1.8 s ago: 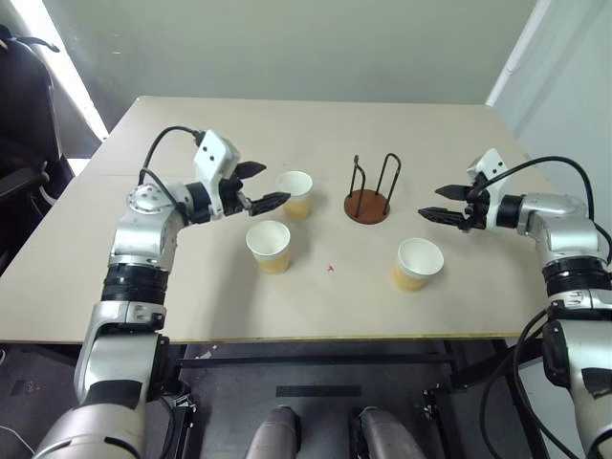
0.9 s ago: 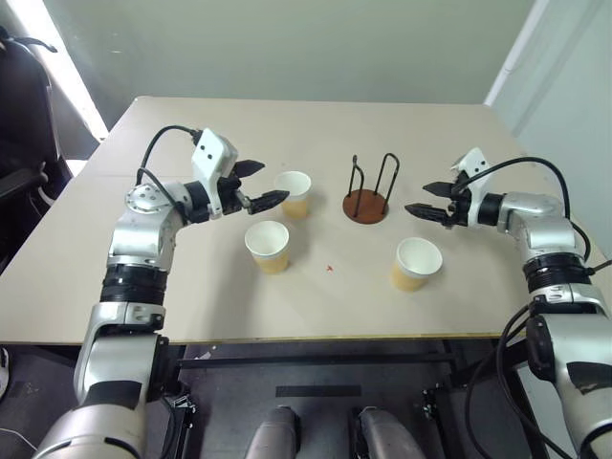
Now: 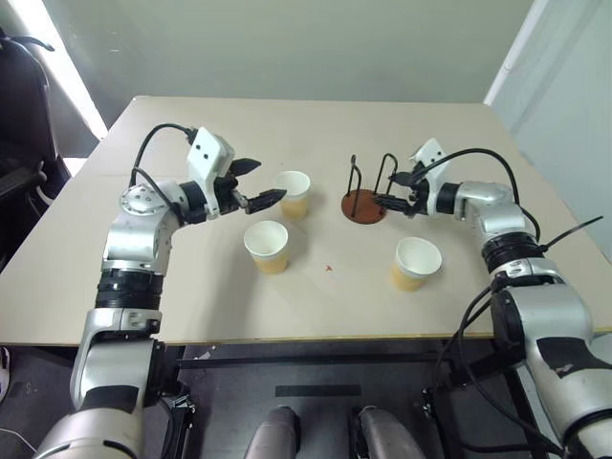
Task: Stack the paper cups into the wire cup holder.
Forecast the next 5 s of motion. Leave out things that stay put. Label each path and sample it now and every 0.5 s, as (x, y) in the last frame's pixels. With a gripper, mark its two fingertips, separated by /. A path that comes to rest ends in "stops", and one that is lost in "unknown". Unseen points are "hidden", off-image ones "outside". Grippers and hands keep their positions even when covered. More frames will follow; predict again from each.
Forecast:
wire cup holder with wooden base: (369, 192) (365, 194) (360, 202) (366, 229) (359, 242) (352, 248) (348, 252) stops
left gripper: (287, 191)/(262, 164) (286, 191)/(261, 164) (287, 191)/(262, 164) (287, 213)/(267, 184) (272, 249)/(264, 212) (272, 252)/(265, 214) (272, 253)/(265, 215) (272, 252)/(265, 215) (274, 253)/(268, 215) (278, 253)/(272, 216) (280, 253)/(275, 215)
right gripper: (373, 199)/(388, 178) (371, 195)/(381, 185) (370, 198)/(375, 193) (380, 225)/(382, 220) (374, 237)/(375, 231) (367, 243)/(368, 238) (363, 253)/(366, 236) (360, 266)/(366, 229) (376, 276)/(380, 237) (398, 289)/(396, 247) (409, 291)/(409, 258)

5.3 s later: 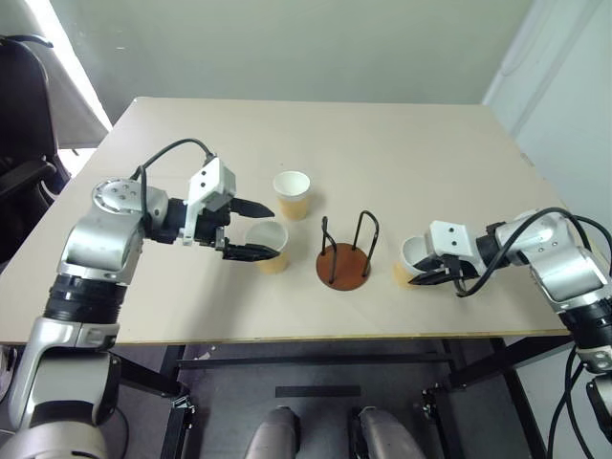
yellow and white paper cup: (417, 262) (418, 265) (418, 265) (418, 262) (419, 259) (421, 254) (423, 243) (422, 189) (384, 187) (364, 204) (354, 232)
right gripper: (408, 282)/(413, 266) (411, 280)/(418, 267) (410, 280)/(418, 266) (410, 277)/(418, 264) (411, 274)/(419, 260) (412, 269)/(421, 255) (414, 259)/(424, 245) (409, 208)/(423, 192) (373, 208)/(387, 191) (355, 225)/(366, 207) (349, 245)/(350, 217)

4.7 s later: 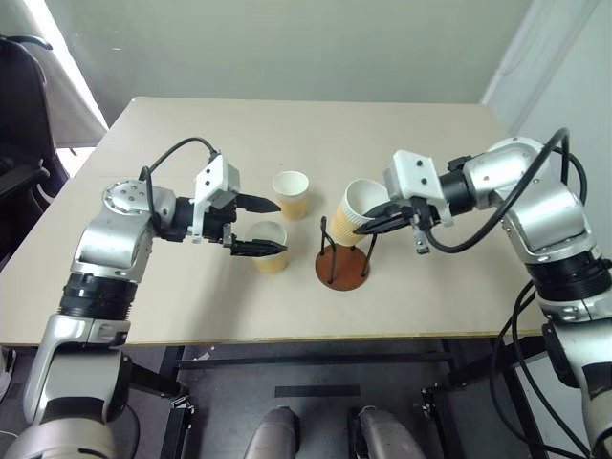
yellow and white paper cup: (361, 212) (350, 245) stops
yellow and white paper cup: (294, 195) (294, 195) (294, 195) (294, 195) (294, 195) (294, 195) (294, 195) (289, 194) (279, 187) (279, 167) (305, 149)
left gripper: (288, 248)/(281, 209) (288, 248)/(281, 209) (276, 221)/(266, 181) (266, 201)/(254, 159) (266, 204)/(259, 162) (280, 208)/(276, 167) (289, 214)/(287, 173) (288, 213)/(287, 185) (284, 201)/(283, 193) (283, 183)/(281, 174) (308, 167)/(303, 155)
right gripper: (353, 232)/(363, 215) (347, 253)/(340, 219) (347, 232)/(347, 189) (347, 214)/(353, 164) (348, 208)/(357, 159) (350, 204)/(359, 155) (351, 201)/(361, 151) (351, 200)/(362, 149) (362, 198)/(373, 147) (385, 215)/(390, 163) (392, 225)/(395, 172)

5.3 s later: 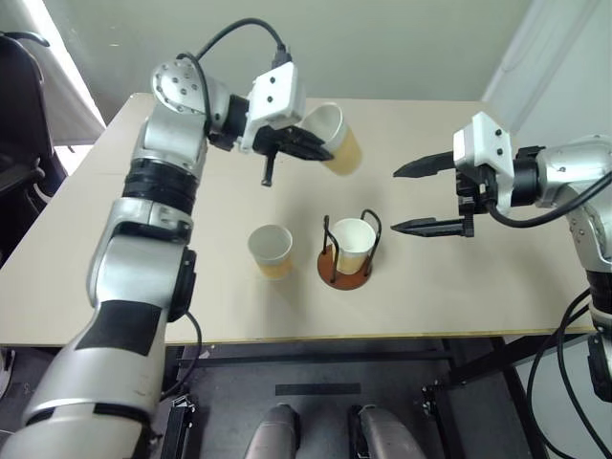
yellow and white paper cup: (331, 139) (338, 153) (341, 169) (338, 194) (341, 210) (349, 217) (355, 238) stops
left gripper: (334, 158)/(325, 143) (338, 168)/(330, 152) (340, 185)/(331, 167) (336, 208)/(328, 190) (338, 224)/(331, 207) (345, 229)/(343, 212) (343, 236)/(353, 206) (334, 222)/(347, 176) (276, 236)/(291, 190) (257, 279)/(279, 238) (261, 280)/(279, 249)
right gripper: (390, 228)/(393, 175) (388, 228)/(390, 174) (388, 227)/(394, 177) (392, 227)/(400, 178) (398, 229)/(407, 181) (402, 225)/(412, 177) (406, 224)/(416, 175) (409, 222)/(418, 172) (416, 225)/(421, 173) (418, 227)/(424, 175) (420, 228)/(426, 177)

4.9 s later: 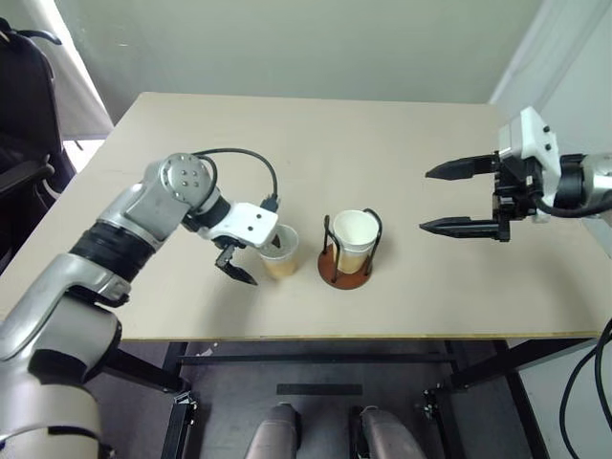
yellow and white paper cup: (277, 251) (278, 243) (288, 209) (312, 158) (341, 163) (350, 169) (353, 178) (356, 187) (355, 198) (354, 208) (359, 233)
left gripper: (257, 285)/(280, 248) (275, 260)/(275, 247) (287, 226)/(286, 213) (313, 177)/(311, 164) (341, 183)/(339, 170) (350, 188)/(348, 174) (353, 196)/(350, 181) (355, 204)/(352, 187) (353, 214)/(350, 197) (351, 221)/(350, 204) (351, 235)/(362, 215)
right gripper: (419, 227)/(425, 175) (426, 232)/(430, 183) (437, 226)/(437, 178) (436, 220)/(436, 170) (428, 210)/(430, 157) (423, 208)/(426, 154) (420, 205)/(425, 152) (418, 202)/(425, 150) (420, 201)/(429, 147) (423, 201)/(432, 148) (427, 202)/(436, 150)

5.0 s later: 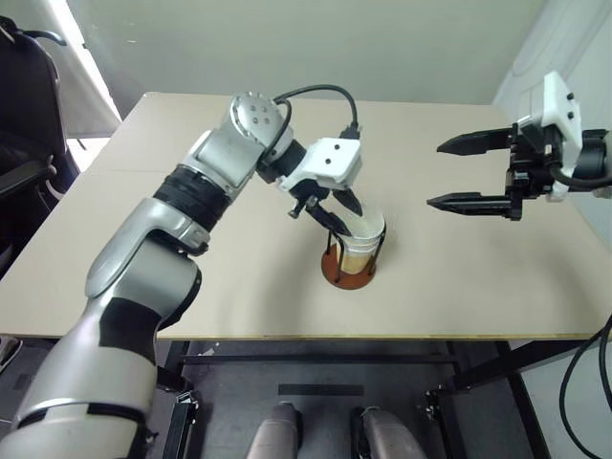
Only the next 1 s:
left gripper: (351, 235)/(362, 215) (361, 154)/(346, 117) (290, 143)/(258, 124)
right gripper: (427, 202)/(436, 150) (420, 175)/(439, 132) (413, 169)/(441, 142)

